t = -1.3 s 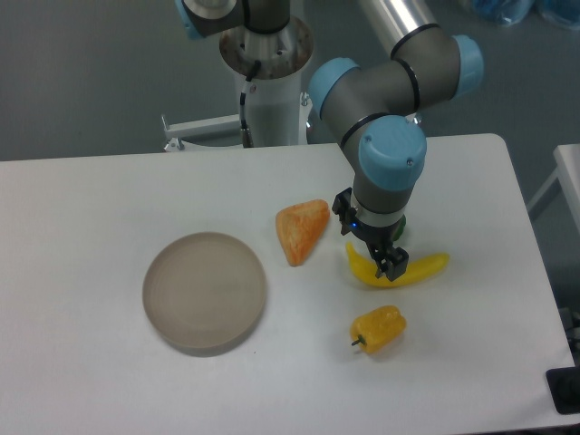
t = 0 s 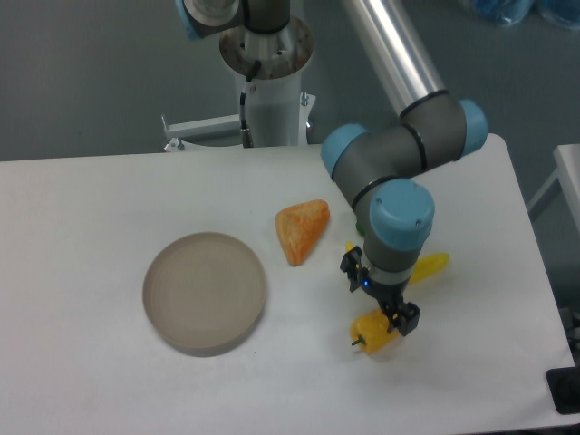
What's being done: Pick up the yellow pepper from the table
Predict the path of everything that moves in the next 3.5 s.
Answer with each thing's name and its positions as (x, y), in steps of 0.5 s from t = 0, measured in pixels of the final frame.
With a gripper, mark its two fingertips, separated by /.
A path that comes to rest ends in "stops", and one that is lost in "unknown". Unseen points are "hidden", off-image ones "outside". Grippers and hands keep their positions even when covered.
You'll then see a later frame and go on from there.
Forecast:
yellow bell pepper: (378, 329) (378, 329) (378, 329) (379, 320) (389, 273) (401, 240) (409, 232) (409, 232)
gripper: (393, 328)/(358, 291) (388, 341)/(355, 303) (385, 351)/(353, 313) (378, 342)/(355, 316) (383, 289)/(360, 266) (405, 255)/(378, 231) (406, 247)/(391, 234) (406, 248)/(390, 234)

